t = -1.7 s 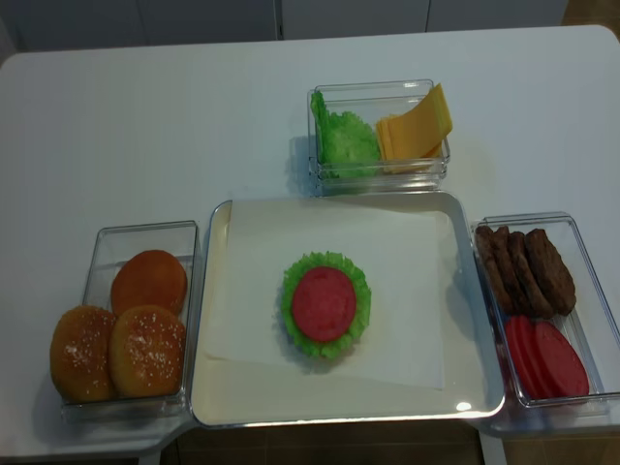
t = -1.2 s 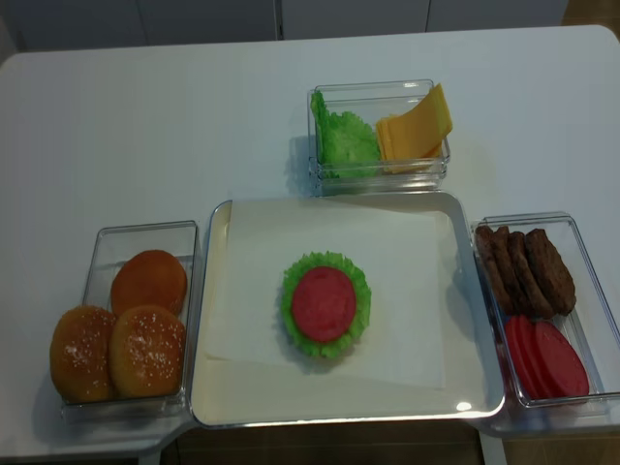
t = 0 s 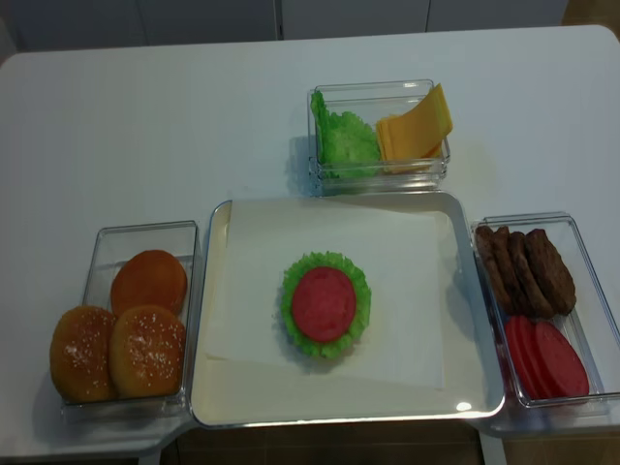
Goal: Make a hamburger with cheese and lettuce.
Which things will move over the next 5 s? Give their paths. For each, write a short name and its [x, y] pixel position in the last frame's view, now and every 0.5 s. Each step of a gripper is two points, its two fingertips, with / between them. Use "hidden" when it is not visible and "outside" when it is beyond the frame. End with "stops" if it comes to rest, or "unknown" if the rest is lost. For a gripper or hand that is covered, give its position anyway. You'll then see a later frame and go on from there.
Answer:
black robot gripper: outside outside outside [562, 217]/[601, 212] [518, 235]/[556, 228] [485, 252]/[520, 244] [482, 255]/[515, 246] [488, 260]/[512, 253] [493, 264]/[510, 259] stops

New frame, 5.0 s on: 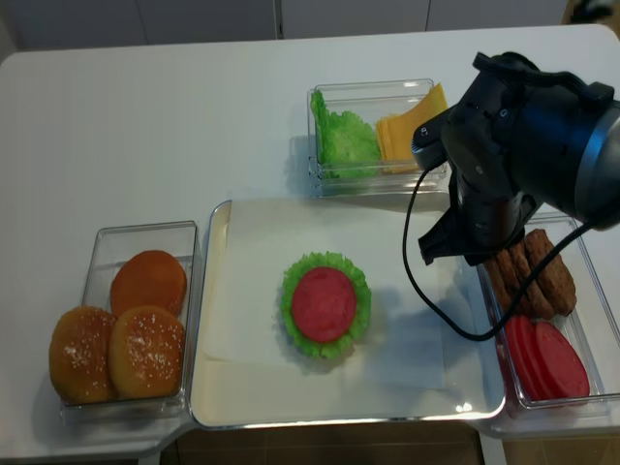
brown meat patty: [510, 270] [512, 268] [515, 262] [523, 251] [512, 246] [452, 258] [391, 269] [368, 267] [350, 270] [348, 277] [346, 278]
black robot gripper: [497, 264]/[510, 260] [502, 272]/[515, 268] [508, 281]/[521, 277] [516, 282]/[530, 278] [509, 278]/[521, 274] [449, 279]/[461, 275] [389, 280]/[401, 275] [365, 277]/[377, 272] [346, 278]/[358, 272] [344, 282]/[356, 276] [342, 283]/[353, 277]

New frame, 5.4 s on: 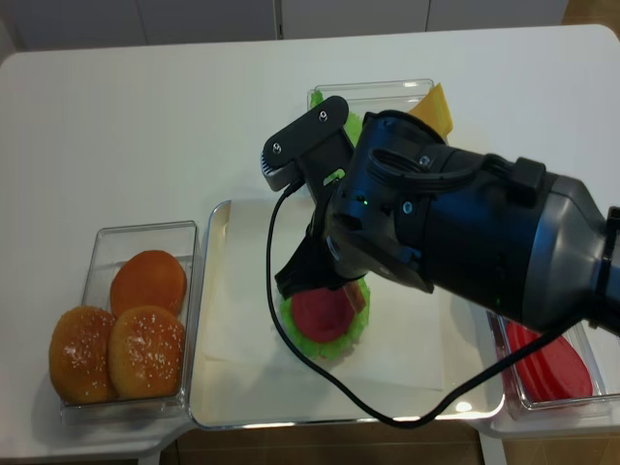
brown meat patty: [345, 278] [344, 277] [342, 278] [336, 281] [316, 309] stops
black robot gripper: [341, 283]/[353, 277] [335, 283]/[356, 273] [329, 285]/[361, 270] [325, 286]/[365, 267] [324, 286]/[366, 265] [373, 260]/[416, 243] [431, 229]/[475, 217] [473, 206]/[518, 198] outside outside outside

